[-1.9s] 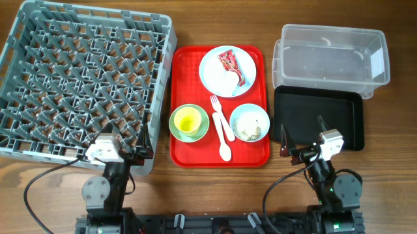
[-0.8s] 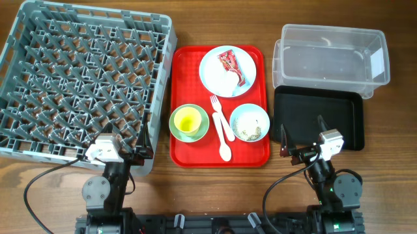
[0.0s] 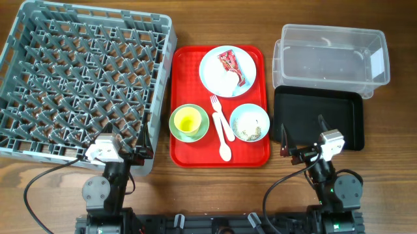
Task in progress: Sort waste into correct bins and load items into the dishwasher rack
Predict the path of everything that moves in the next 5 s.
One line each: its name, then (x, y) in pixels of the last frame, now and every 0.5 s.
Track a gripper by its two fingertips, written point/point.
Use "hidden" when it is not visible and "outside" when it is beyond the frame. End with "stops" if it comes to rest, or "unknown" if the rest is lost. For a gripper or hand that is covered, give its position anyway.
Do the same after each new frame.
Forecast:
robot's left gripper: (112, 123)/(144, 124) (111, 127)/(144, 125) (109, 122)/(142, 115) stops
robot's right gripper: (284, 124)/(318, 115) (290, 121)/(326, 115) (286, 110)/(321, 107) (275, 100)/(307, 96) (276, 65)/(312, 61) (223, 59)/(255, 52) (213, 79)/(241, 81) (216, 78)/(237, 82) (219, 85)/(238, 89) (230, 91)/(231, 92) (270, 40)/(270, 40)

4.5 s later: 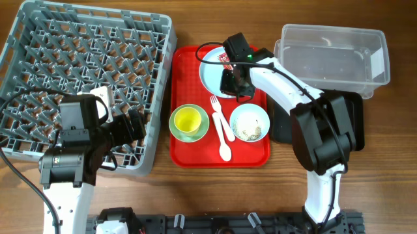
red snack wrapper: (232, 69) (232, 69) (232, 69) (232, 69) (232, 69) (232, 69) (233, 69) (247, 52) (290, 41) (326, 70) (327, 72)
robot's right gripper: (230, 91)/(231, 92) (270, 40)/(270, 40) (305, 36)/(315, 41) (240, 55)/(258, 49) (230, 75)/(247, 69) (233, 81)/(245, 77) (237, 83)/(242, 82) (241, 82)/(241, 82) (302, 49)/(302, 49) (315, 44)/(326, 60) (294, 59)/(321, 74)

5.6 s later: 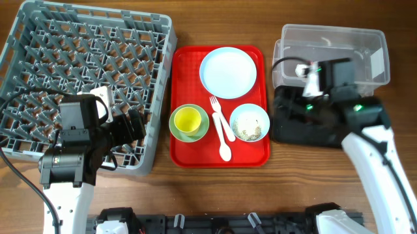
light blue bowl: (250, 122) (250, 122) (250, 122) (250, 124) (252, 127) (265, 117) (280, 105) (290, 104) (301, 102) (312, 98) (314, 93)
rice and food scraps: (249, 126) (249, 126) (249, 126) (249, 128) (251, 131) (264, 120) (283, 109) (297, 114) (305, 119) (310, 120) (310, 119)
robot's right gripper: (269, 104)/(300, 109) (215, 120)/(240, 114) (220, 126)/(234, 125) (225, 130)/(232, 130) (233, 131)/(233, 131) (244, 111)/(244, 111) (272, 89)/(272, 89) (284, 92)/(284, 93) (308, 86)/(308, 86) (318, 84)/(318, 84) (323, 77)/(322, 77)

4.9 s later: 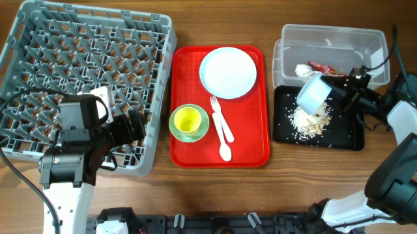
light blue bowl: (314, 94) (315, 92) (315, 90) (316, 88) (286, 81) (256, 74) (240, 74) stops
robot's right gripper: (322, 78)/(322, 78) (319, 84)/(319, 84) (318, 86)/(318, 86) (319, 81)/(319, 81) (279, 87)/(280, 87) (243, 81)/(243, 81) (227, 64)/(227, 64) (219, 88)/(229, 83) (221, 88)/(246, 79) (220, 101)/(243, 95) (200, 115)/(221, 105)

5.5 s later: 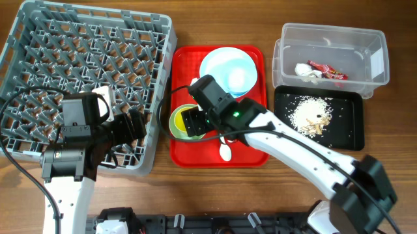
yellow cup: (187, 120) (190, 117) (196, 108) (202, 99) (205, 94) (204, 95) (204, 94) (203, 91) (201, 84) (202, 80) (205, 80)
robot's left gripper: (111, 127)/(143, 118) (111, 127)/(143, 118) (114, 125)/(146, 117) (155, 98)/(176, 98) (196, 93)/(202, 105) (210, 96)/(213, 108) (206, 92)/(210, 102) (202, 88)/(206, 97) (199, 80)/(204, 86) (201, 79)/(205, 85) (202, 81)/(205, 85)
robot's right gripper: (185, 121)/(208, 112) (195, 123)/(202, 121) (211, 113)/(212, 113) (230, 89)/(231, 89) (210, 92)/(210, 92) (209, 93)/(209, 93) (212, 95)/(212, 95) (212, 94)/(212, 94) (209, 83)/(209, 83) stops

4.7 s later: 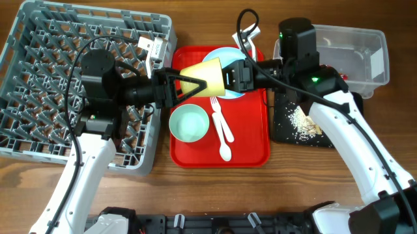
yellow cup: (203, 79) (207, 80) (195, 75) (153, 90) (130, 106) (106, 122) (96, 128) stops
robot's left gripper: (201, 80)/(204, 85) (202, 82)/(205, 86) (188, 76)/(194, 80) (139, 100)/(152, 94) (81, 125)/(98, 114) (83, 133)/(99, 122) (79, 138)/(108, 119) (109, 102)/(142, 90) (181, 112)/(212, 117) (201, 134)/(213, 137) (205, 135)/(209, 136)
robot's right gripper: (208, 81)/(208, 81) (206, 81)/(210, 82) (212, 86)/(221, 89) (244, 93)/(260, 96) (267, 100)/(286, 102) (268, 101)/(287, 103) (263, 101)/(292, 104) (274, 98)/(308, 104) (287, 99)/(322, 107) stops

